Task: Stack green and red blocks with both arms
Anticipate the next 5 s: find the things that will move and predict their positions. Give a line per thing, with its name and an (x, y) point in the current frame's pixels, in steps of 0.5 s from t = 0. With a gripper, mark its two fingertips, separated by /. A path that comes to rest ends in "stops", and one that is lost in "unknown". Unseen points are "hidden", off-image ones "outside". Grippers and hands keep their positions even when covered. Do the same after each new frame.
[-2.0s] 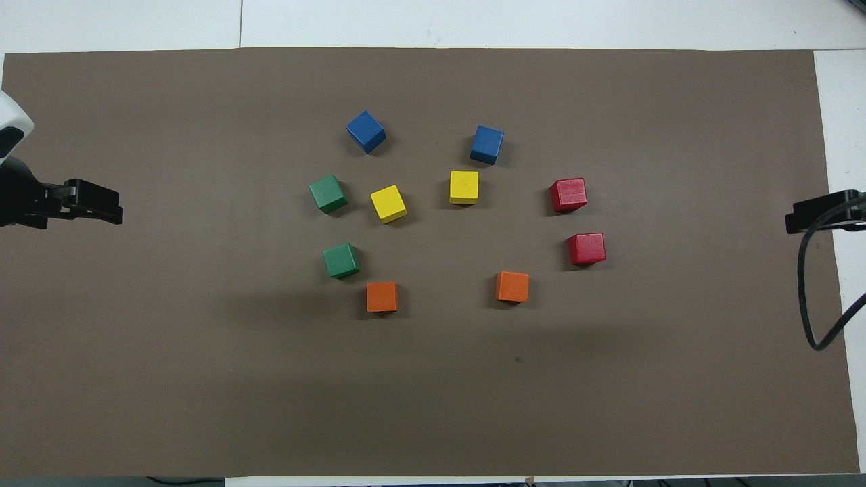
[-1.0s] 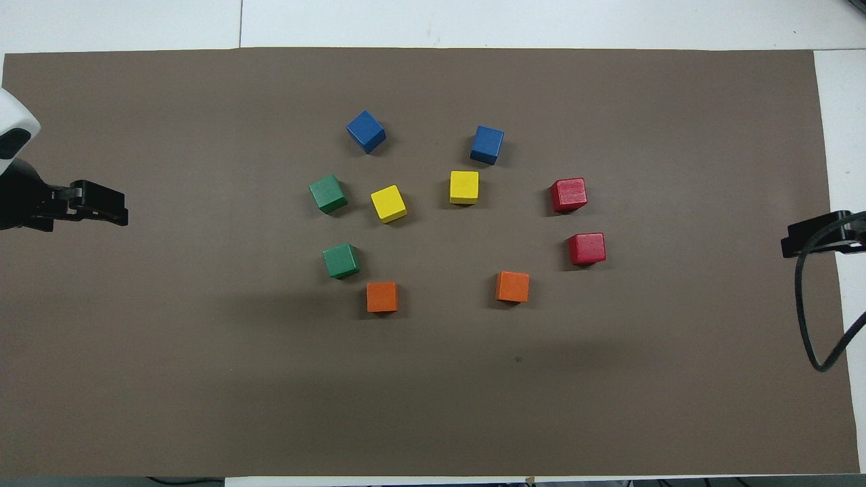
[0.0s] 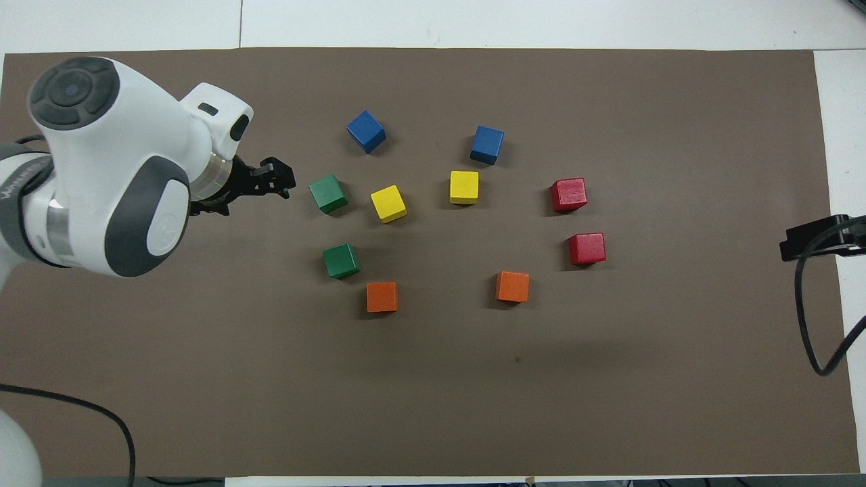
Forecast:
green block: (327, 193) (327, 193) (327, 193) (327, 193) (327, 193) (328, 196) (314, 202) (234, 208) (151, 222) (164, 224) (175, 226)
robot's left gripper: (283, 190)/(228, 207) (336, 189)/(289, 208) (340, 174)/(298, 199) (336, 168)/(294, 191) (342, 172)/(300, 195) (344, 183)/(304, 205) (329, 189)/(304, 203) (240, 199)/(210, 207) (161, 218)/(132, 219) (174, 220)/(146, 221) (185, 219)/(158, 222)
robot's right gripper: outside/(788, 252) outside/(788, 252) outside/(788, 252) (810, 239)/(736, 242) (678, 235)/(617, 236) (652, 239)/(598, 237) (641, 237)/(588, 234) (617, 242)/(568, 244) (616, 244)/(567, 246) stops

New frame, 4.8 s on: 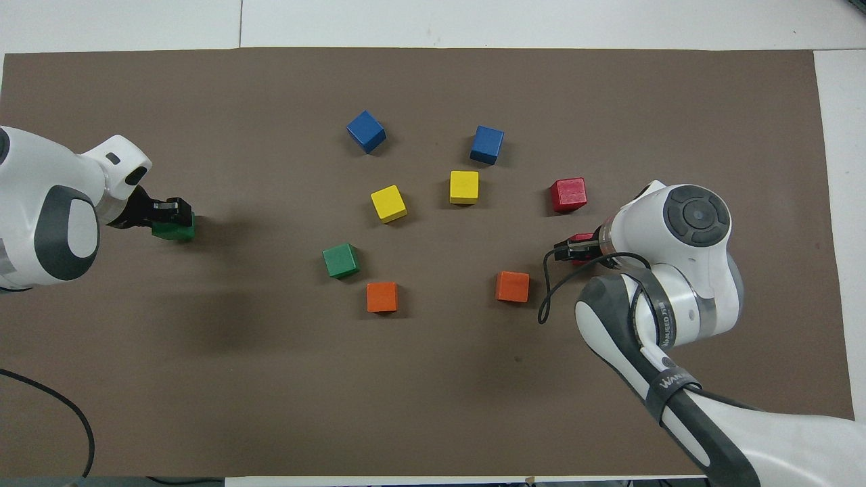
green block: (341, 261) (341, 261) (341, 261) (341, 261) (341, 261) (341, 261) (341, 261) (341, 261) (341, 261) (335, 260) (277, 248)
red block: (586, 248) (589, 248) (600, 243) (659, 217) (678, 208) (672, 209) (670, 210) hidden hidden hidden hidden
robot's left gripper: (185, 219)/(158, 222) (187, 219)/(160, 222) (190, 221)/(164, 225) (190, 213)/(143, 220) (269, 199)/(221, 216) (337, 219)/(291, 240) (351, 231)/(305, 249) (359, 250)/(313, 266) (361, 251)/(317, 269) (357, 257)/(330, 269) (290, 241)/(261, 254)
robot's right gripper: (615, 252)/(567, 254) (611, 249)/(566, 251) (608, 247)/(580, 248) (687, 214)/(658, 217) (692, 208)/(664, 212) (686, 209)/(660, 212) (695, 208)/(654, 214) (697, 173)/(642, 180) (621, 166)/(568, 170) (609, 162)/(559, 165) (594, 174)/(547, 173)

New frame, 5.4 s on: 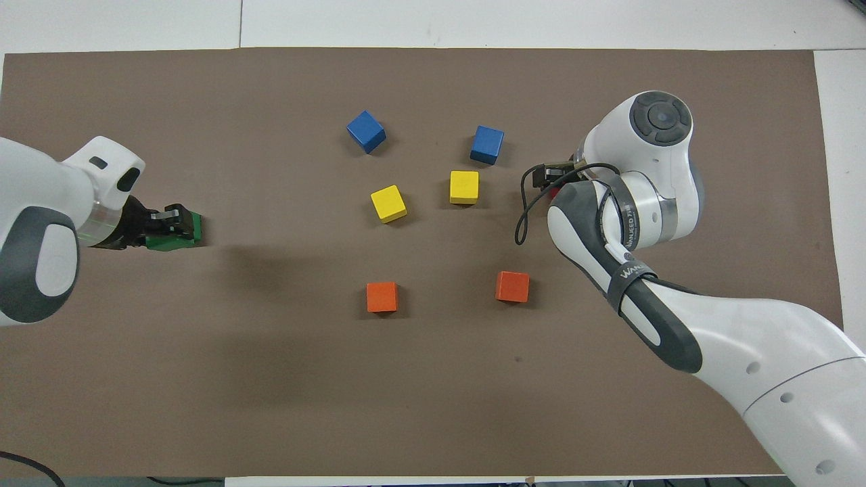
green block: (168, 234) (152, 224) (154, 218) (156, 218) (158, 221) stops
red block: (568, 195) (568, 195) (626, 182) (674, 186) (689, 204) stops
robot's left gripper: (186, 231)/(155, 239) (164, 222)/(134, 228) (169, 216)/(139, 220) (177, 219)/(148, 221) (170, 221)/(141, 225) (174, 221)/(145, 225) (175, 223)/(146, 227) (177, 223)/(148, 227) (179, 224)/(150, 228) (182, 224)/(146, 229) (186, 222)/(136, 228)
robot's right gripper: (591, 185)/(545, 185) (578, 190)/(551, 190) (631, 171)/(602, 174) (698, 167)/(669, 173) (705, 185)/(677, 190) (701, 192)/(673, 197) (699, 196)/(671, 201) stops

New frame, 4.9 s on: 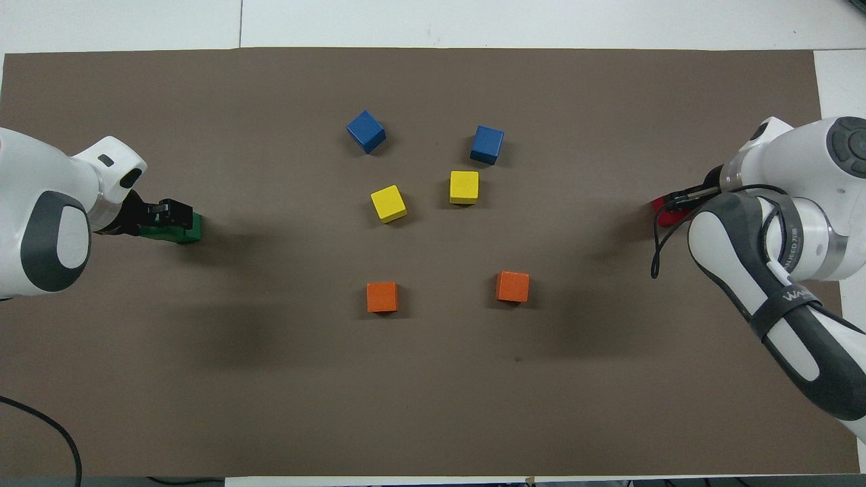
robot's left gripper: (186, 222)/(136, 229) (177, 217)/(126, 224) (129, 218)/(67, 226) (95, 236)/(26, 246) (97, 232)/(28, 241) (99, 230)/(30, 239) (96, 240)/(27, 249) (93, 239)/(24, 249) (94, 227)/(23, 235) (111, 219)/(38, 223) (123, 219)/(50, 221)
robot's right gripper: (698, 200)/(670, 205) (698, 200)/(670, 205) (698, 198)/(671, 203) (698, 198)/(670, 203) (698, 198)/(670, 203) (702, 197)/(667, 204) (713, 192)/(664, 201) (756, 178)/(699, 188) (845, 202)/(770, 206) outside/(793, 226) outside/(798, 228)

